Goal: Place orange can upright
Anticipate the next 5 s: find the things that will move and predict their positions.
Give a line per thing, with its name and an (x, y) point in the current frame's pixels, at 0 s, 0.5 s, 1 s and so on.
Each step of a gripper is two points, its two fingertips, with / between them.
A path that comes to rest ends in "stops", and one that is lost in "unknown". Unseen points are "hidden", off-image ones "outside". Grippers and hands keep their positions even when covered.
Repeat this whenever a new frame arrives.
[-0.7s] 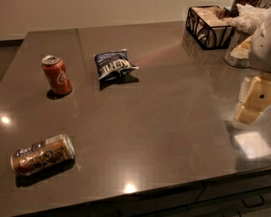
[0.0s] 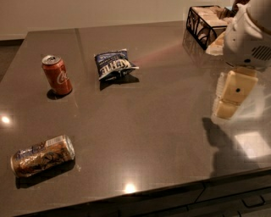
orange LaCroix can: (43, 155) (43, 155) (43, 155) (43, 155) (43, 155) (43, 155) (43, 155) (43, 155) (43, 155) (43, 155) (55, 142)
robot gripper: (218, 121)/(219, 93) (180, 128)/(180, 98) (143, 135)/(140, 103) (110, 144)/(106, 110) (85, 159)/(82, 122) (64, 173)/(61, 134) (49, 186)/(47, 144) (38, 192)/(37, 150) (36, 185)/(36, 148) (34, 177)/(35, 148) (44, 159)/(46, 134)

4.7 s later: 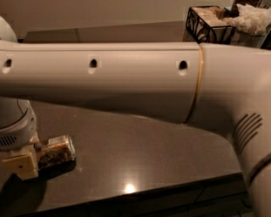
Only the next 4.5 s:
orange LaCroix can: (44, 155) (60, 136) (77, 117) (95, 102) (113, 97) (124, 96) (132, 95) (136, 97) (138, 98) (140, 99)
robot gripper: (34, 174)/(35, 148) (49, 151)/(51, 127) (65, 127)/(67, 106) (82, 109)/(85, 90) (100, 101)/(105, 82) (114, 97)/(118, 81) (123, 95)/(127, 80) (128, 97)/(132, 83) (129, 99)/(134, 83) (129, 101)/(135, 83)

